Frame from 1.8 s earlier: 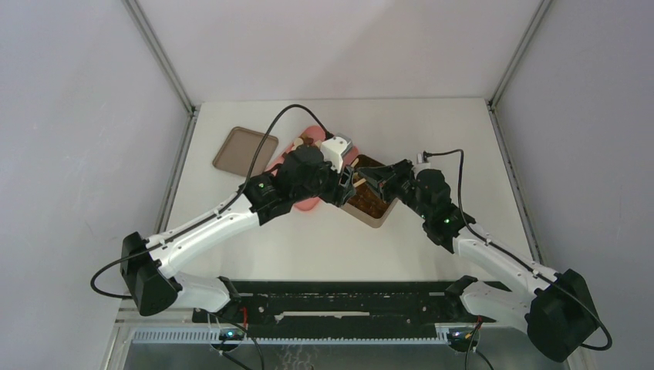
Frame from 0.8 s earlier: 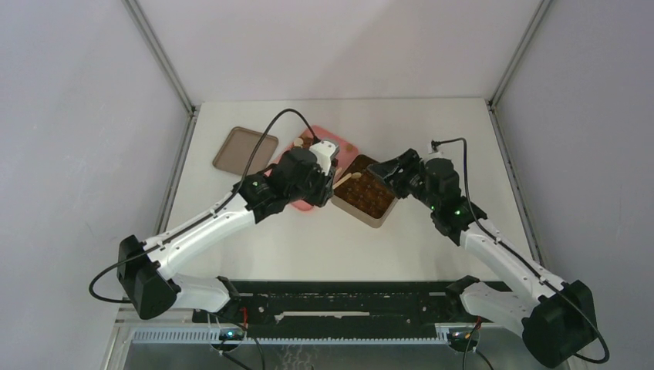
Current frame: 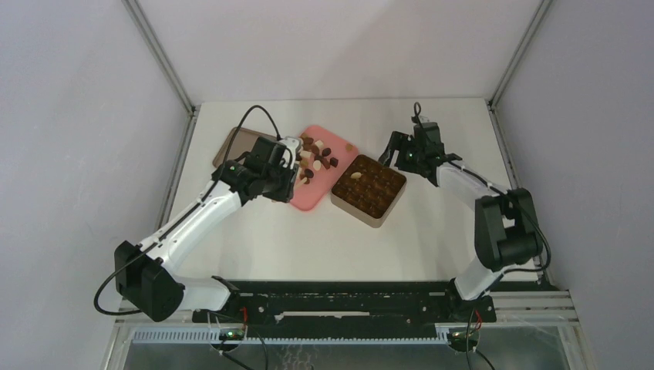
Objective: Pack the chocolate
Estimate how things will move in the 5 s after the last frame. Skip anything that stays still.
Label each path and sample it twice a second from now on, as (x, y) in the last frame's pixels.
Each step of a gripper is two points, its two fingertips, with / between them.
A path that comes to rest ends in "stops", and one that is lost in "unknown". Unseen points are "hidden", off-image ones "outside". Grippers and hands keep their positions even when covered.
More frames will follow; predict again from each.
brown compartment chocolate box: (368, 191) (359, 198) (353, 204) stops
small wooden tongs: (289, 182) (288, 182) (286, 183) (283, 186) (294, 176) (297, 173) (295, 172) (295, 171) (295, 171) (293, 167) (297, 166)
robot's left gripper: (282, 192)/(291, 195) (281, 192)/(290, 195) (279, 194)/(288, 197) (278, 200)/(288, 202) (289, 187)/(298, 189) (293, 187)/(301, 188) (288, 187)/(296, 189) (290, 184)/(299, 185) (291, 185)/(299, 185) (290, 182)/(298, 182) (302, 180)/(309, 181)
robot's right gripper: (381, 158)/(402, 164) (369, 168)/(388, 170) (359, 186)/(378, 185) (389, 167)/(415, 165) (445, 178)/(479, 182) (468, 191)/(503, 201) stops

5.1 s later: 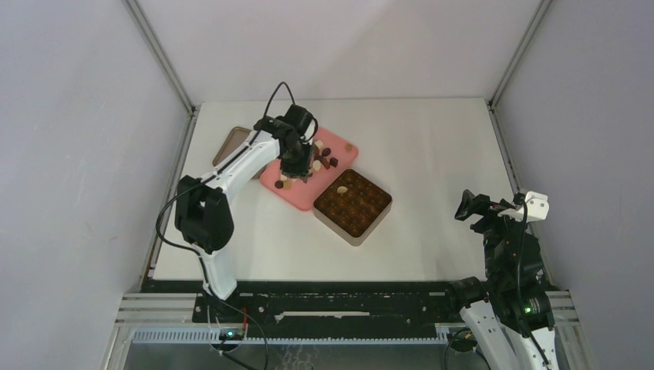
small wooden tongs: (298, 166) (295, 168) (295, 167) (295, 167) (292, 166) (294, 168) (295, 170) (295, 173) (293, 175) (296, 174) (310, 179)
robot's left gripper: (298, 179)/(305, 180) (290, 183)/(298, 184) (293, 180)/(301, 181) (293, 182)/(300, 183) (292, 180)/(298, 180) (294, 181)/(301, 182) (294, 184)/(302, 184) (298, 186)/(304, 187) (295, 187)/(300, 186) (293, 180)/(299, 180) (311, 185)/(317, 187)
robot's right gripper: (468, 191)/(502, 200) (467, 191)/(501, 200) (467, 191)/(501, 200) (466, 191)/(500, 200) (466, 191)/(501, 200) (466, 191)/(501, 200) (465, 191)/(500, 200) (465, 191)/(500, 200) (465, 191)/(500, 200) (450, 190)/(483, 195) (413, 179)/(434, 188)

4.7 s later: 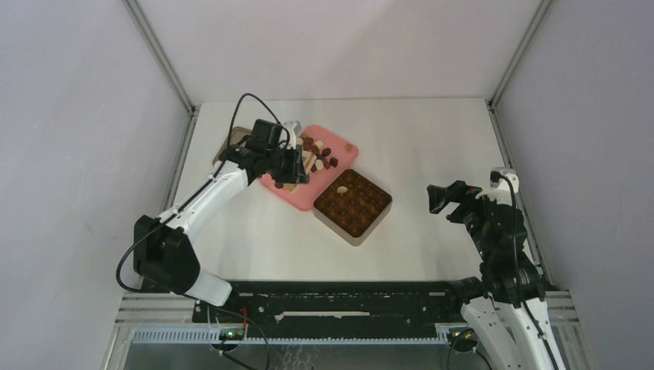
small wooden tongs: (300, 173) (320, 185) (338, 196) (342, 195) (341, 194) (338, 194) (337, 194) (335, 193) (336, 193) (334, 191) (324, 182)
robot's left gripper: (301, 180)/(307, 181) (322, 192)/(328, 195) (334, 200)/(339, 204) (340, 198)/(345, 202) (340, 196)/(346, 201) (339, 191)/(348, 198) (338, 187)/(348, 194) (333, 183)/(346, 191) (331, 180)/(345, 189) (334, 182)/(344, 189) (321, 178)/(330, 182)
robot's right gripper: (431, 186)/(459, 191) (397, 173)/(413, 185) (367, 169)/(378, 183) (355, 171)/(361, 180) (353, 174)/(354, 175) (350, 175)/(350, 175) (350, 173)/(350, 173) (349, 172)/(349, 172) (349, 173)/(349, 173) (349, 172)/(349, 173) (363, 169)/(368, 178)

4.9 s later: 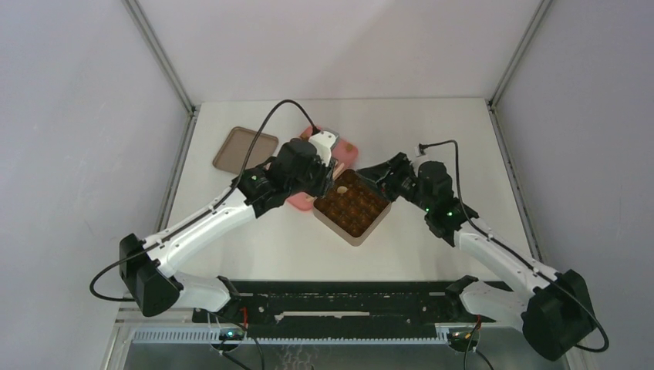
small wooden tongs: (326, 182) (311, 180) (296, 177) (296, 173) (298, 172) (298, 171) (301, 169) (326, 174) (336, 176) (340, 178) (333, 175)
brown chocolate piece: hidden hidden (306, 176) (306, 176) (306, 176) (306, 176) (309, 174) (334, 174) (343, 177) stops
robot's left gripper: (324, 178)/(332, 182) (299, 187)/(308, 190) (288, 186)/(299, 188) (293, 184)/(304, 185) (296, 184)/(306, 185) (298, 185)/(304, 185) (298, 174)/(304, 174) (327, 183)/(333, 184) (338, 180)/(344, 182) stops
robot's right gripper: (358, 170)/(363, 179) (422, 168)/(437, 181) (459, 182)/(489, 195) (476, 190)/(508, 205) stops

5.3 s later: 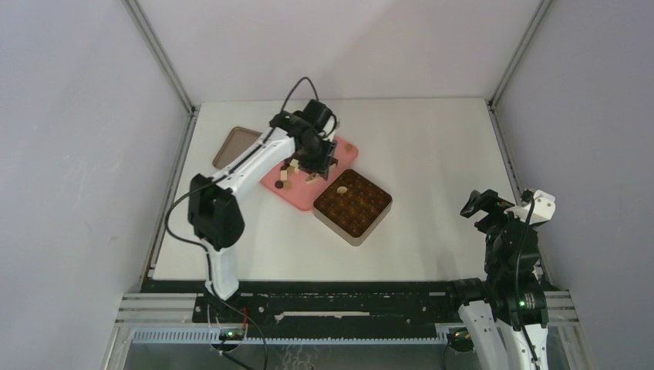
small wooden tongs: (320, 169) (278, 180) (275, 180) (274, 182) (273, 182) (271, 181) (272, 188) (280, 193) (290, 197) (302, 200) (315, 202)
robot's left gripper: (316, 175)/(326, 178) (273, 192)/(283, 193) (268, 194)/(279, 195) (268, 192)/(278, 193) (268, 192)/(279, 193) (265, 193)/(275, 194) (268, 198)/(277, 199) (268, 193)/(276, 194) (281, 193)/(288, 195) (303, 206)/(310, 209) (314, 210)/(321, 213)

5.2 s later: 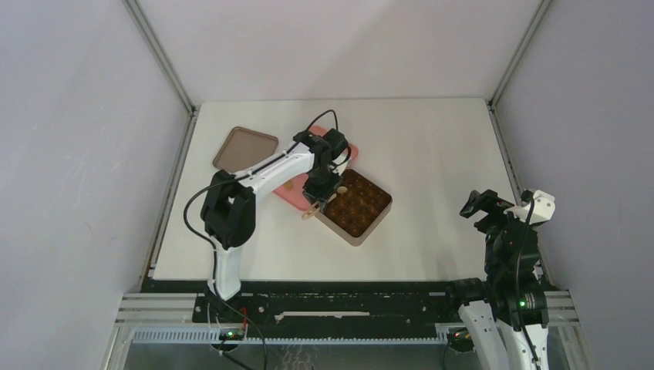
small wooden tongs: (320, 203) (309, 198) (293, 191) (277, 184) (278, 181) (277, 185) (276, 187) (276, 188) (275, 189) (275, 189) (276, 195)
robot's left gripper: (316, 207)/(323, 210) (313, 206)/(323, 211) (302, 196)/(312, 201) (272, 189)/(283, 191) (273, 187)/(284, 189) (273, 189)/(283, 191) (272, 192)/(281, 193) stops

